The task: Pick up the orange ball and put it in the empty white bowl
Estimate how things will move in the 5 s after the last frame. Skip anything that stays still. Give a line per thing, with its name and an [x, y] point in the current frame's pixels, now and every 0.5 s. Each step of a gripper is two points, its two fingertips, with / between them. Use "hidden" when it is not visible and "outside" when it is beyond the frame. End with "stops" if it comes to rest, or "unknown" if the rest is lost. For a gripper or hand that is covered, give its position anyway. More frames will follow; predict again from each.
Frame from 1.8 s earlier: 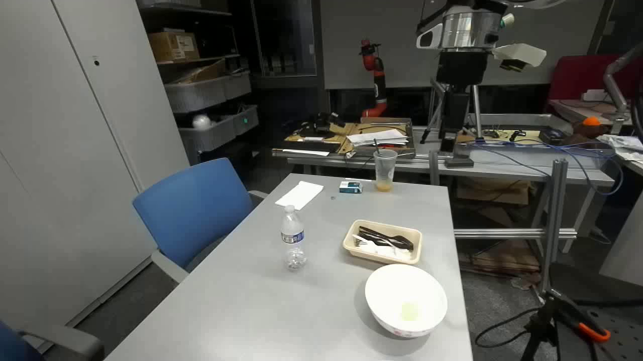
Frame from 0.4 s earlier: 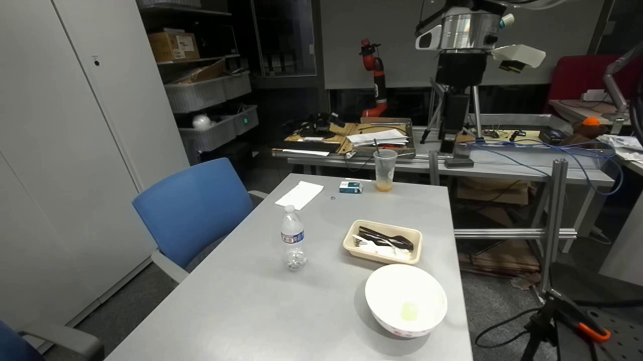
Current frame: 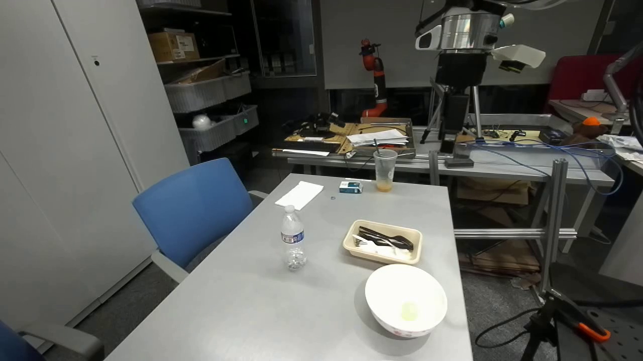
gripper: [444, 139]/[447, 152] [445, 139]/[447, 152] [430, 121]/[430, 133] [377, 88]/[369, 99] [380, 104]/[372, 117] [395, 174]/[390, 198] [404, 220]/[401, 252] [406, 225]/[405, 258] [418, 279]/[425, 324] [420, 317]/outside [429, 346]/outside

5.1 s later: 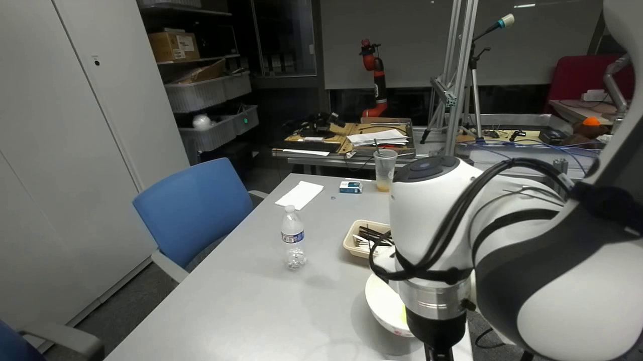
gripper: [432, 351]/outside [428, 343]/outside [425, 356]/outside outside outside outside outside outside outside outside outside

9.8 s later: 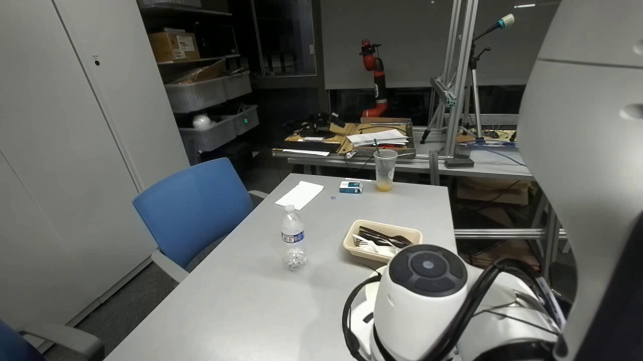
orange ball: hidden [379, 360] [398, 323] [403, 305] [404, 294] [412, 285] [404, 293] [400, 299] [401, 300] [401, 300] [409, 300]
yellow ball: hidden hidden hidden hidden [410, 311] [409, 311] [397, 310] [400, 312] [409, 315] [395, 312] [399, 312]
gripper: outside outside [404, 313]/[405, 332] [409, 306]/[409, 323] [410, 286]/[408, 301] [421, 284]/[418, 297] [430, 297]/[424, 317] [427, 291]/[415, 321] [424, 292]/[410, 320] [411, 274]/[395, 301] [414, 276]/[398, 303]

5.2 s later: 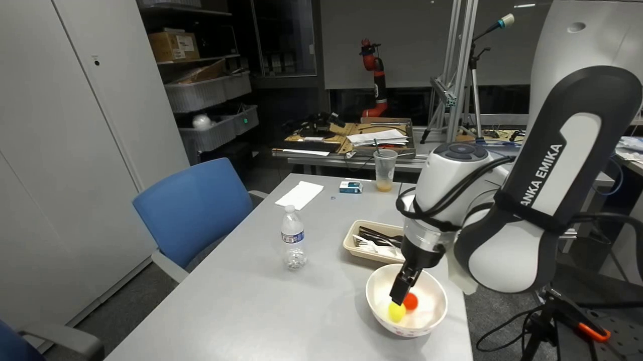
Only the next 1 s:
gripper: [413, 274]/[397, 301] [407, 251]/[391, 277] [405, 234]/[393, 262]

